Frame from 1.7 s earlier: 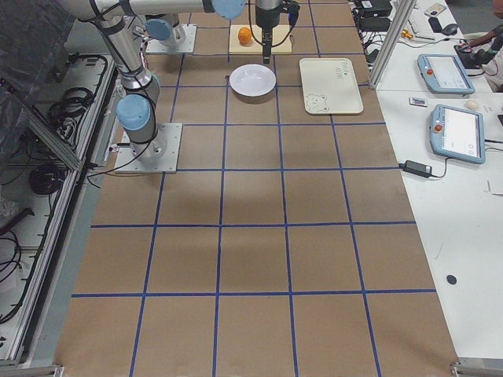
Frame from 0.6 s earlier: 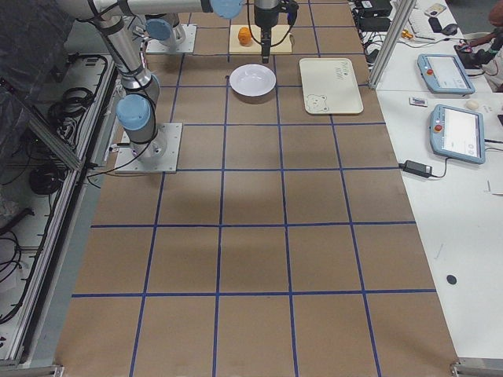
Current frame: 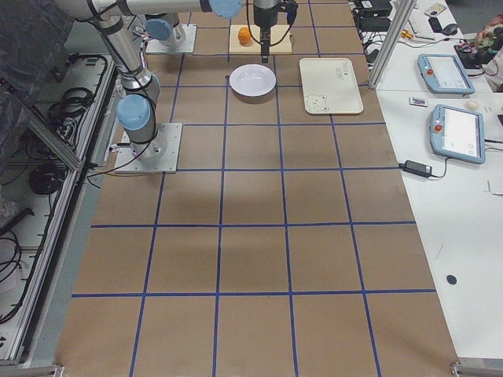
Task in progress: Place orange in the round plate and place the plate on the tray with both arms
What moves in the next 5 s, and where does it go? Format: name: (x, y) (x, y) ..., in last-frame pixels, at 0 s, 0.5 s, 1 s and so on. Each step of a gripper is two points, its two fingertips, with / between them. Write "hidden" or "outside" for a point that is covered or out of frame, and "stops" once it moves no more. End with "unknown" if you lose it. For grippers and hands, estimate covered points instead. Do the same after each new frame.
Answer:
orange: (244, 35) (244, 35) (244, 35) (244, 35) (244, 35) (244, 35) (248, 36) (254, 37) (254, 50) (253, 64) (252, 79)
robot's left gripper: outside outside outside (258, 10)/(259, 22) (252, 22)/(252, 34) (247, 28)/(245, 39) (246, 32)/(245, 40) (254, 31)/(256, 39) (252, 53)/(255, 60) (250, 69)/(254, 76) (251, 68)/(256, 76)

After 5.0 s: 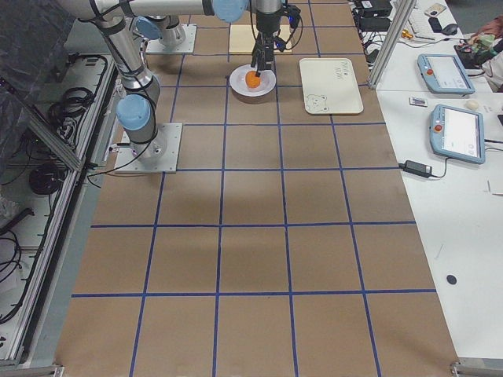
orange: (252, 79) (252, 79) (252, 79) (252, 79) hidden hidden hidden (252, 77) (253, 77) (258, 76) (262, 75)
robot's left gripper: (251, 68)/(256, 76) (269, 37)/(274, 46) outside/(280, 5) outside outside stops
robot's right gripper: (267, 55)/(268, 69) (274, 63)/(274, 80) (276, 74)/(274, 94) (275, 82)/(274, 102) (272, 84)/(274, 104) (264, 80)/(266, 99) (262, 81)/(264, 99) (262, 85)/(263, 97) (262, 85)/(263, 96) (260, 85)/(261, 95) (261, 90)/(261, 91)

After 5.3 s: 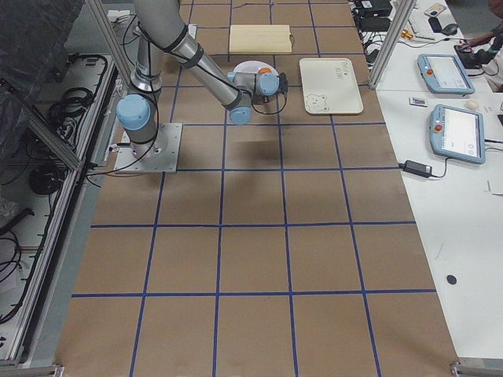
orange: (264, 75) (285, 71) (305, 67) (324, 66) (335, 75) hidden hidden hidden (326, 80) stops
white round plate: (255, 76) (278, 72) (301, 67) (322, 65) (329, 74) (329, 76) stops
robot's right gripper: (263, 88)/(264, 90) (280, 80)/(280, 81) (300, 75)/(300, 77) (326, 79)/(326, 81) (334, 87)/(334, 89) (334, 88)/(334, 92) (339, 80)/(339, 99) (334, 73)/(333, 92) (303, 59)/(300, 78) (282, 58)/(279, 76) (275, 53)/(272, 71)

